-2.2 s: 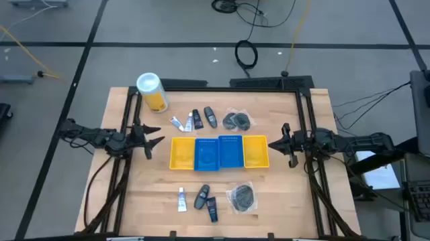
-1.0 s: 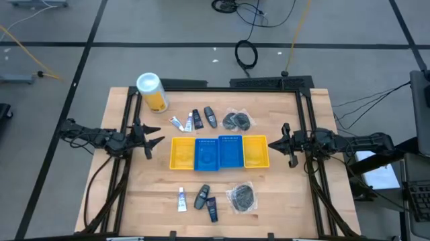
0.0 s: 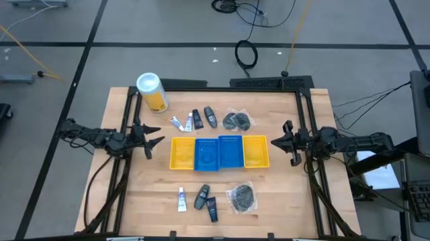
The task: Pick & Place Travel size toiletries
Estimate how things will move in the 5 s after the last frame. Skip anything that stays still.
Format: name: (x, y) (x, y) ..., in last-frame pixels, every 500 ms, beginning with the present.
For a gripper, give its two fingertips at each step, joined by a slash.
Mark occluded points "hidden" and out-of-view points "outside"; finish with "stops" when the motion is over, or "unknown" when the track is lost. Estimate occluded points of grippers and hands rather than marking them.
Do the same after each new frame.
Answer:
robot's right gripper: (269, 143)/(269, 143) (272, 140)/(272, 140) (261, 162)/(260, 162) (260, 193)/(260, 193) (260, 195)/(260, 194) (260, 198)/(259, 192) (259, 199)/(259, 193) (255, 201)/(255, 196) (255, 199)/(255, 197) (253, 196)/(253, 196) (252, 189)/(252, 189)

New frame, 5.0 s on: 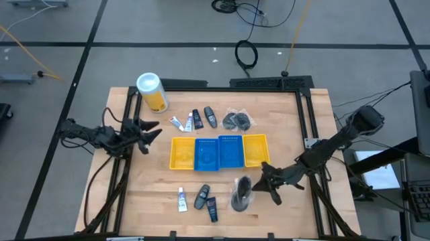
bagged dark round pad: (244, 189) (243, 172) (239, 159) (233, 148) (226, 148) (228, 149) (230, 149) (231, 150) (231, 151) (229, 151) (225, 153)
robot's left gripper: (160, 123)/(162, 130) (160, 122)/(161, 129) (164, 127)/(165, 135) (179, 134)/(178, 141) (207, 141)/(205, 148) (226, 145)/(223, 151) (227, 145)/(225, 151) (227, 145)/(225, 152) (226, 148)/(222, 154) stops
robot's right gripper: (252, 189)/(252, 189) (250, 172)/(250, 172) (245, 160)/(245, 160) (239, 151)/(239, 151) (230, 152)/(230, 152) (231, 155)/(231, 155) (233, 152)/(233, 152) (234, 156)/(234, 156) (232, 159)/(232, 159) (235, 157)/(235, 157) (231, 159)/(231, 159)

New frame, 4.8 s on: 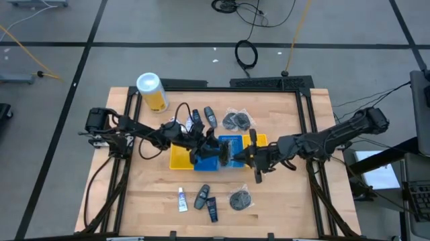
bagged dark round pad: (225, 153) (224, 153) (224, 153) (215, 147) (195, 143) (186, 145) (183, 149) (183, 151) (183, 153) (183, 157) (183, 158)
robot's left gripper: (226, 147)/(222, 154) (225, 151)/(222, 154) (223, 154)/(223, 154) (219, 149)/(219, 150) (195, 142)/(196, 142) (187, 148)/(187, 148) (184, 150)/(185, 150) (183, 149)/(186, 152) (182, 144)/(186, 148) (185, 139)/(188, 142) (199, 146)/(200, 150)
robot's right gripper: (231, 159)/(231, 159) (231, 157)/(231, 157) (232, 152)/(232, 152) (236, 154)/(236, 149) (238, 154)/(237, 150) (239, 155)/(239, 150) (239, 155)/(239, 150) (240, 155)/(240, 150) (240, 155)/(240, 151) (248, 175)/(247, 171) (252, 192)/(251, 188)

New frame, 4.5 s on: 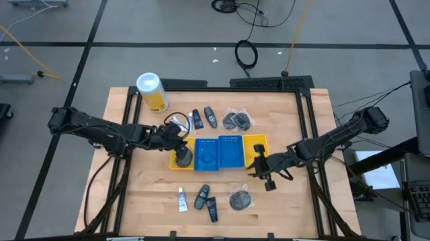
bagged dark round pad: (241, 200) (240, 200) (240, 201) (239, 201) (239, 203) (240, 204) (238, 197) (236, 186) (238, 175) (233, 179) (232, 179)
robot's left gripper: (185, 139)/(188, 142) (199, 146)/(200, 150) (199, 148)/(200, 153) (199, 148)/(200, 153) (199, 148)/(200, 153) (199, 148)/(200, 153) (199, 148)/(200, 153) (203, 147)/(204, 152) stops
robot's right gripper: (248, 175)/(247, 171) (252, 192)/(251, 188) (249, 190)/(249, 186) (246, 191)/(246, 187) (245, 191)/(246, 188) (243, 193)/(243, 193) (240, 192)/(240, 192) (241, 183)/(241, 183) (234, 166)/(234, 166) (241, 179)/(241, 179) (242, 193)/(240, 188)

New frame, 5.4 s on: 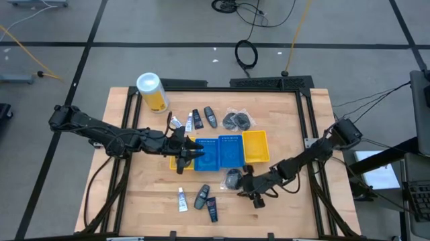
bagged dark round pad: (232, 179) (232, 179) (232, 175) (234, 177) (234, 180) (233, 185) (231, 193) (229, 198) stops
robot's right gripper: (240, 196)/(238, 188) (238, 195)/(236, 187) (238, 189)/(236, 182) (241, 185)/(241, 184) (238, 191)/(238, 191) (236, 182)/(236, 182) (239, 188)/(239, 187) (243, 198)/(242, 192) (245, 196)/(243, 187) (242, 196)/(240, 188) (241, 193)/(240, 190)

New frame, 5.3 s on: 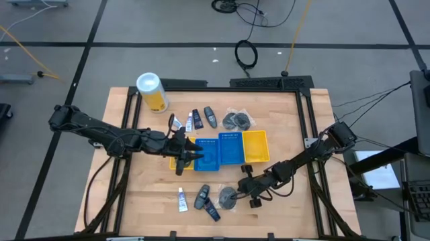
bagged dark round pad: (228, 198) (230, 194) (232, 174) (225, 155) (221, 148) (218, 146) (216, 145) (215, 143) (201, 138) (186, 143) (178, 143)
robot's left gripper: (204, 150)/(204, 155) (204, 150)/(204, 155) (206, 149)/(205, 154) (206, 148)/(206, 154) (206, 144)/(206, 150) (212, 144)/(212, 150) (215, 143)/(216, 147) (215, 143)/(215, 144) (198, 140)/(198, 140) (186, 145)/(187, 145) (179, 143)/(179, 144)
robot's right gripper: (240, 191)/(240, 191) (237, 184)/(237, 184) (238, 168)/(238, 168) (231, 148)/(231, 148) (228, 142)/(228, 142) (225, 140)/(225, 140) (224, 139)/(224, 139) (225, 140)/(225, 140) (227, 143)/(227, 141) (230, 150)/(230, 146) (230, 151)/(230, 146)

